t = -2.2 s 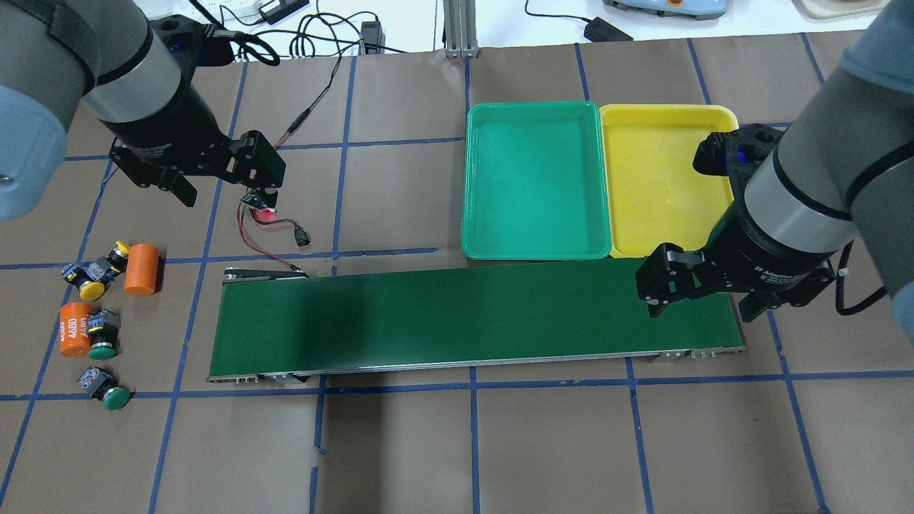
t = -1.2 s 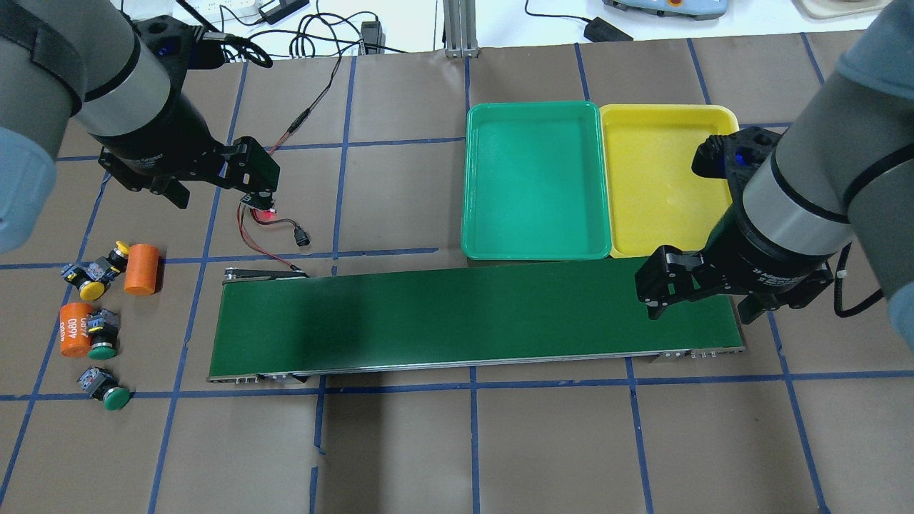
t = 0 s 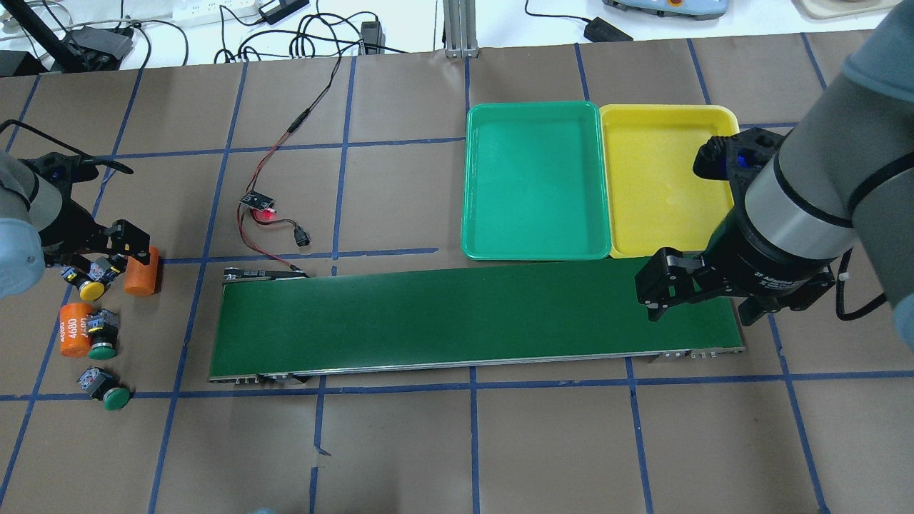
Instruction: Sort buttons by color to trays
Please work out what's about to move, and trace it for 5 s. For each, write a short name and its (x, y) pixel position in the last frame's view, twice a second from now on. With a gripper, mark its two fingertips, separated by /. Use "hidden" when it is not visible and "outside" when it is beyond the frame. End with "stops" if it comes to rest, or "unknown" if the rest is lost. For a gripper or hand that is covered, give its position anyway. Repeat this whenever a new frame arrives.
plain orange cylinder: (141, 270) (142, 270) (142, 270) (151, 263) (180, 257) (232, 279) (271, 300) (284, 315) (298, 321) (309, 318) (322, 317)
robot's left gripper: (91, 268)/(146, 260) (113, 278)/(163, 272) (130, 285)/(168, 281) (138, 283)/(165, 284) (160, 262)/(186, 269) (197, 284)/(214, 304) (259, 299)/(261, 327) (267, 309)/(268, 338) (219, 274)/(230, 322) (140, 241)/(165, 280) (99, 230)/(132, 256)
robot's right gripper: (652, 312)/(736, 317) (653, 314)/(737, 319) (651, 322)/(735, 327) (650, 327)/(734, 332) (651, 329)/(734, 334) (651, 336)/(734, 341) (651, 338)/(733, 343) (650, 341)/(732, 346) (649, 343)/(731, 348) (650, 336)/(732, 341) (649, 332)/(731, 338)

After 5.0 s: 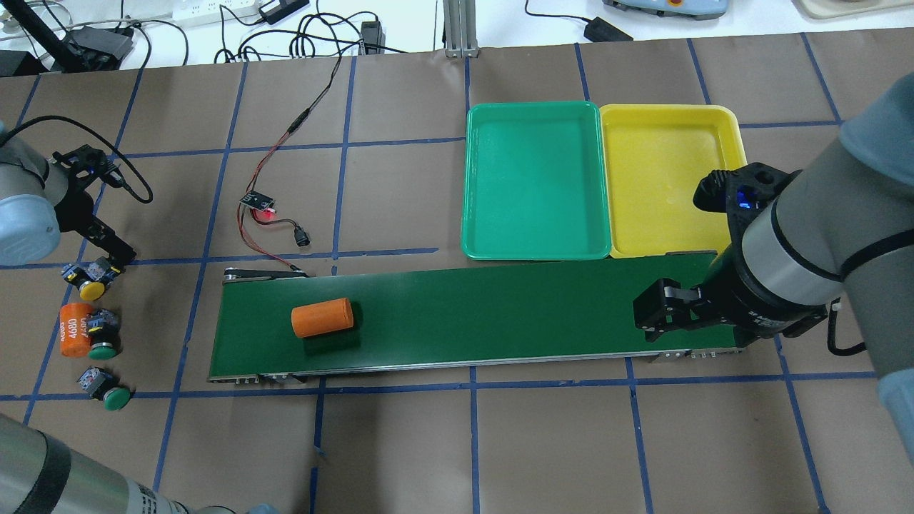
plain orange cylinder: (323, 317) (333, 317) (345, 316) (356, 314) (368, 314) (379, 314) (390, 314) (401, 313) (413, 313) (424, 312) (435, 311)
yellow push button: (110, 261) (114, 263) (120, 265) (147, 263) (194, 283) (243, 307) (284, 326) (295, 326) (306, 326) (317, 325) (327, 324)
robot's left gripper: (97, 232)/(130, 257) (102, 260)/(131, 280) (116, 270)/(130, 281) (143, 264)/(156, 277) (203, 280)/(212, 298) (259, 305)/(265, 327) (233, 286)/(250, 329) (134, 303)/(162, 336) (78, 296)/(112, 323) (51, 251)/(75, 284) (63, 246)/(74, 283)
robot's right gripper: (649, 332)/(730, 339) (648, 335)/(730, 342) (650, 337)/(732, 343) (650, 336)/(732, 343) (649, 335)/(731, 342) (646, 334)/(728, 341) (645, 329)/(726, 345) (646, 300)/(723, 339) (636, 288)/(697, 347) (632, 283)/(687, 346) (603, 266)/(649, 333)

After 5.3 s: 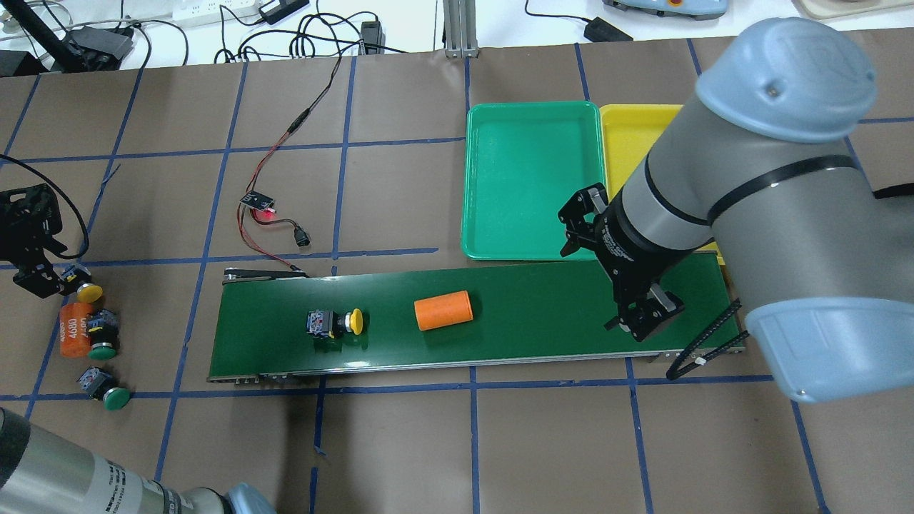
plain orange cylinder: (443, 310) (455, 310) (466, 309) (477, 308) (489, 307) (501, 306) (513, 305) (524, 304) (535, 304) (548, 303) (558, 302)
yellow push button: (334, 323) (346, 323) (357, 321) (369, 321) (380, 320) (391, 319) (403, 318) (414, 318) (425, 317) (438, 317) (450, 316)
yellow push button: (81, 283) (82, 284) (86, 282) (90, 281) (95, 274) (112, 266) (158, 272) (219, 282) (277, 316) (301, 331) (313, 331)
robot's left gripper: (63, 254)/(72, 292) (71, 263)/(78, 300) (81, 268)/(86, 297) (85, 272)/(88, 291) (86, 269)/(90, 288) (108, 251)/(110, 271) (141, 269)/(150, 289) (200, 285)/(218, 301) (258, 321)/(280, 334) (241, 310)/(281, 327) (144, 302)/(195, 307)
robot's right gripper: (571, 256)/(611, 323) (550, 255)/(589, 318) (569, 244)/(609, 305) (595, 223)/(635, 285) (598, 228)/(639, 289) (598, 233)/(640, 294) (599, 242)/(641, 303) (600, 241)/(641, 302) (595, 244)/(633, 305) (571, 255)/(607, 315) (520, 265)/(551, 320)

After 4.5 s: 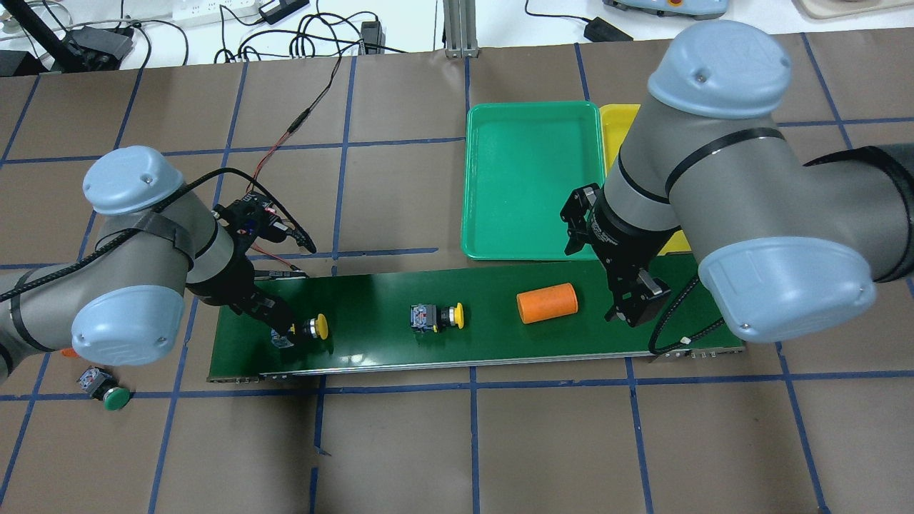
plain orange cylinder: (547, 303) (558, 302) (570, 301) hidden (598, 298) (612, 298) (625, 298) (637, 297) (648, 296) (661, 295) (673, 294)
yellow push button: (437, 317) (449, 316) (461, 316) (475, 314) (487, 314) (497, 311) (509, 294) (539, 254) (598, 200) (638, 178) (657, 178)
yellow push button: (300, 331) (312, 331) (324, 330) (335, 329) (348, 328) (361, 327) (373, 326) (386, 326) (398, 325) (410, 324) (423, 323)
green push button: (104, 388) (104, 388) (104, 388) (104, 388) (104, 388) (107, 391) (109, 375) (128, 337) (183, 299) (243, 295) (290, 302)
robot's left gripper: (246, 312)/(284, 330) (149, 302)/(200, 307) (89, 346)/(142, 337) (91, 399)/(141, 381) (93, 402)/(141, 384) (96, 397)/(134, 384) (98, 390)/(121, 384) (115, 335)/(138, 334) (177, 296)/(197, 304) (249, 286)/(257, 304) (297, 293)/(296, 315)
robot's right gripper: (573, 256)/(609, 316) (523, 264)/(554, 319) (495, 275)/(521, 328) (484, 282)/(506, 333) (483, 284)/(503, 333) (484, 290)/(502, 334) (491, 291)/(500, 313) (511, 255)/(520, 278) (584, 194)/(597, 215) (627, 173)/(642, 191) (643, 175)/(660, 192)

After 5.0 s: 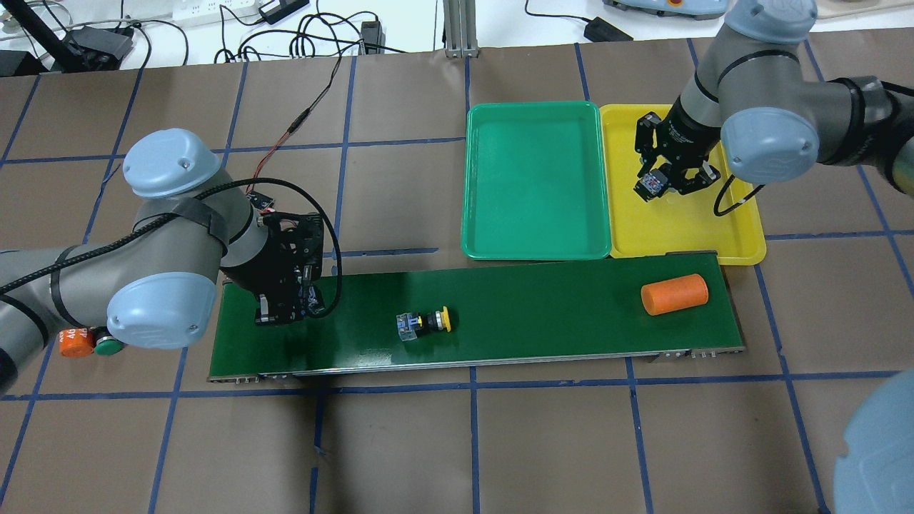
plain orange cylinder: (674, 294) (687, 293) (700, 293) (713, 293) (727, 292) (756, 300) (805, 316) (835, 351) (846, 364) (842, 360) (832, 348)
yellow push button: (658, 178) (635, 203) (634, 201) (634, 201) hidden hidden hidden hidden (634, 201) stops
yellow push button: (424, 323) (435, 323) (448, 322) (461, 321) (473, 320) (485, 320) (498, 318) (509, 318) (520, 317) (530, 317) (541, 314)
green push button: (294, 303) (310, 323) (323, 327) (334, 327) (347, 326) (360, 325) (371, 324) (382, 323) (393, 323) (404, 322) (415, 321)
robot's left gripper: (299, 297)/(298, 319) (310, 309)/(308, 342) (249, 275)/(255, 322) (147, 271)/(167, 312) (83, 292)/(115, 322) (56, 305)/(88, 335) (56, 319)/(79, 354) (59, 318)/(82, 354) (61, 315)/(84, 351) (63, 310)/(85, 344) (75, 318)/(87, 336)
robot's right gripper: (643, 175)/(660, 192) (634, 171)/(669, 205) (613, 179)/(655, 215) (611, 170)/(658, 209) (603, 203)/(652, 252) (573, 262)/(612, 305) (554, 269)/(594, 316) (523, 278)/(559, 323) (517, 284)/(552, 329) (519, 298)/(553, 341) (524, 309)/(552, 340)

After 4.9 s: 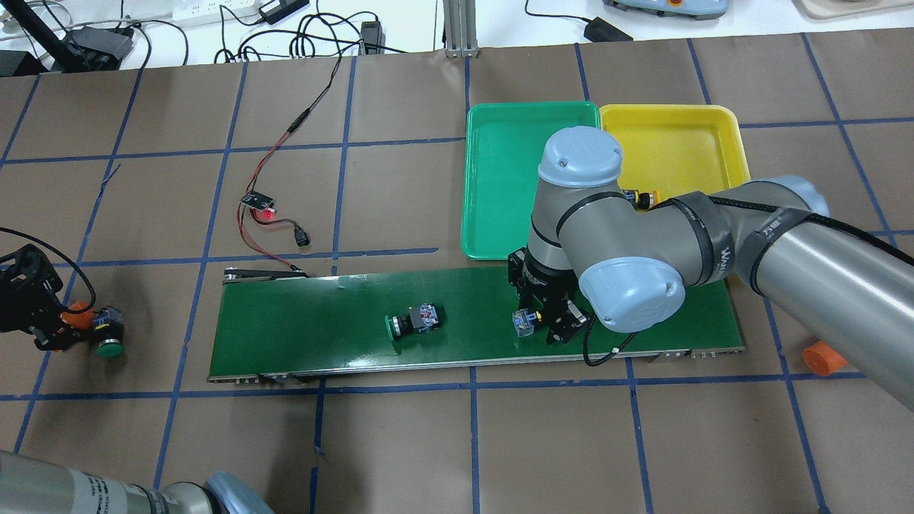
plain orange cylinder: (834, 351) (823, 335) stops
yellow push button: (538, 317) (550, 303) (586, 241) (656, 182) (684, 169) (686, 176) (681, 187) (676, 197) (676, 197) (676, 197) hidden
green push button: (413, 321) (424, 320) (435, 320) (448, 319) (460, 318) (472, 318) (484, 317) (497, 316) (509, 315) (522, 314) (528, 313)
orange cylinder with white print: (69, 321) (72, 309) (106, 276) (215, 248) (281, 283) (307, 302) (318, 309) (329, 314) (340, 311) (353, 311) (360, 310)
robot's left gripper: (73, 316)/(87, 338) (74, 309)/(86, 328) (112, 270)/(119, 292) (220, 239)/(218, 265) (298, 281)/(295, 308) (317, 311)/(315, 339) (304, 305)/(306, 346) (217, 292)/(233, 328) (124, 311)/(152, 333) (95, 317)/(131, 325) (88, 330)/(123, 336)
robot's right gripper: (522, 305)/(554, 342) (537, 305)/(552, 319) (575, 238)/(592, 251) (648, 178)/(667, 188) (671, 172)/(690, 179) (679, 174)/(699, 180) (667, 171)/(712, 185) (662, 164)/(716, 182) (652, 175)/(708, 206) (627, 242)/(680, 289) (596, 267)/(641, 314)

